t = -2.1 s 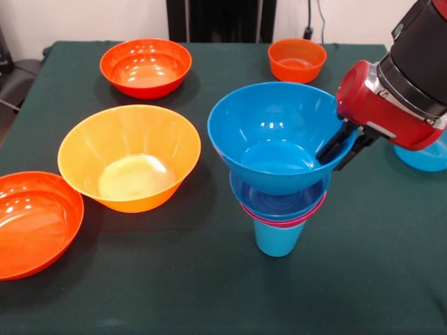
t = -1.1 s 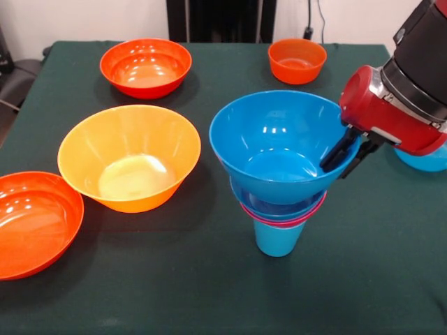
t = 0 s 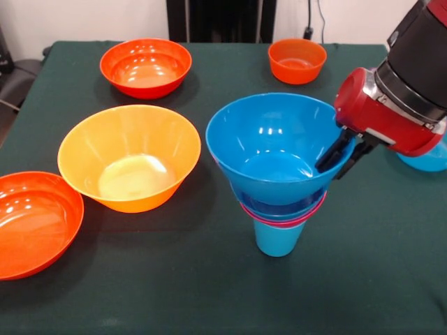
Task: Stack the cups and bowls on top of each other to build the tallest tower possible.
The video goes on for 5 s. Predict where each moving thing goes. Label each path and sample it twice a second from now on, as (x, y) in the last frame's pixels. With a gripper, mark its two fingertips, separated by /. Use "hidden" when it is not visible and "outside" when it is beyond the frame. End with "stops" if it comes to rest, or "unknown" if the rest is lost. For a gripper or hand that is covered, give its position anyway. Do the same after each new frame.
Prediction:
large blue bowl: (281, 147) (276, 147) (273, 152) (275, 152) (279, 153) (294, 163) (300, 167) (300, 166) (299, 166) (298, 172) (295, 192)
small translucent blue bowl: (280, 179) (278, 179) (276, 179) (279, 180) (281, 180) (290, 189) (294, 192) (294, 191) (293, 191) (293, 195) (292, 204)
small pink bowl: (281, 191) (280, 191) (278, 191) (281, 192) (283, 193) (289, 199) (292, 202) (292, 201) (291, 201) (290, 204) (289, 212)
light blue cup: (279, 224) (278, 224) (277, 225) (278, 225) (279, 225) (281, 228) (281, 230) (281, 229) (281, 229) (281, 231) (280, 234)
robot gripper: (318, 169)/(335, 178) (313, 168)/(330, 177) (310, 172)/(326, 181) (313, 172)/(329, 182) (315, 173)/(334, 182) (308, 168)/(351, 182) (305, 165)/(358, 182) (305, 165)/(358, 182) (305, 166)/(358, 183) (303, 170)/(356, 187) (297, 177)/(351, 192)

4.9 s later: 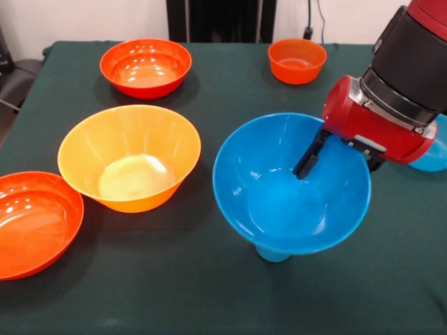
large blue bowl: (292, 183) (296, 209) (261, 162) (254, 168) (250, 166) (249, 166) (252, 167) (258, 163) (269, 159) (278, 143) (280, 92)
small translucent blue bowl: (291, 200) (290, 212) (268, 187) (263, 186) (260, 185) (260, 185) (263, 185) (267, 183) stops
small pink bowl: (288, 208) (287, 218) (271, 199) (266, 197) (264, 195) (263, 195) (265, 195) (269, 195) stops
light blue cup: (279, 232) (280, 239) (273, 232) (266, 227) stops
robot gripper: (298, 176)/(351, 191) (295, 181)/(342, 195) (300, 181)/(317, 190) (294, 174)/(311, 183) (290, 171)/(307, 181) (290, 171)/(307, 180) (293, 171)/(310, 180) (299, 169)/(316, 178) (314, 164)/(332, 173) (327, 150)/(344, 158) (328, 102)/(345, 111)

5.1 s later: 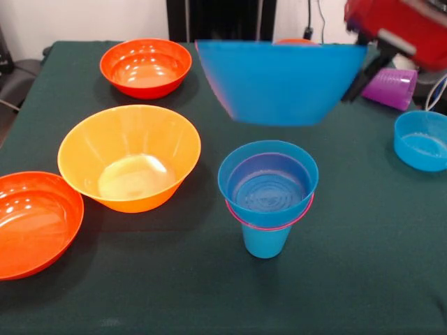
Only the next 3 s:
large blue bowl: (280, 82) (292, 14) (301, 37) (281, 76) (292, 105) (307, 96) (299, 41)
robot gripper: (328, 92)/(346, 101) (351, 22)/(369, 31) (366, 36)/(385, 48) (339, 70)/(358, 92) (342, 103)/(359, 124) (351, 98)/(371, 114) (347, 43)/(362, 66)

